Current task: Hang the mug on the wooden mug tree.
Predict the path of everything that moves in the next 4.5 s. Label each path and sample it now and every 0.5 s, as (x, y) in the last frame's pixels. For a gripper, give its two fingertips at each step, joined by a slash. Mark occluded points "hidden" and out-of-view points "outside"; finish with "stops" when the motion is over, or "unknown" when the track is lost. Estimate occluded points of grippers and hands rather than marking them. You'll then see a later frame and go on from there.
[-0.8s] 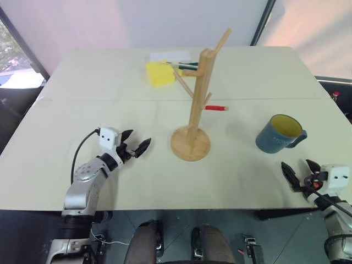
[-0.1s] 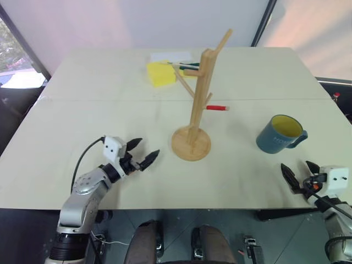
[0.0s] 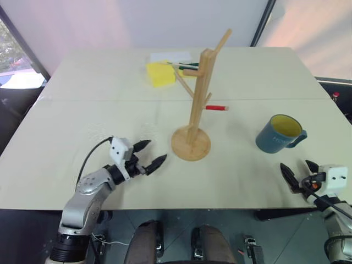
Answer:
blue mug with yellow interior: (280, 134) (279, 132) (278, 131) (277, 130) (274, 129) (257, 130) (240, 131) (226, 134) (215, 130) (210, 131)
left gripper: (151, 140)/(167, 155) (172, 150)/(184, 173) (189, 158)/(198, 188) (189, 158)/(198, 187) (189, 157)/(199, 186) (174, 139)/(185, 166) (158, 121)/(171, 146) (155, 116)/(167, 141) (156, 114)/(168, 140) (153, 113)/(167, 137)
right gripper: (281, 163)/(305, 160) (281, 153)/(307, 150) (283, 143)/(309, 140) (286, 139)/(311, 136) (282, 137)/(297, 133) (267, 128)/(277, 123) (252, 118)/(257, 113) (237, 114)/(239, 109) (225, 111)/(227, 107) (233, 106)/(245, 84)

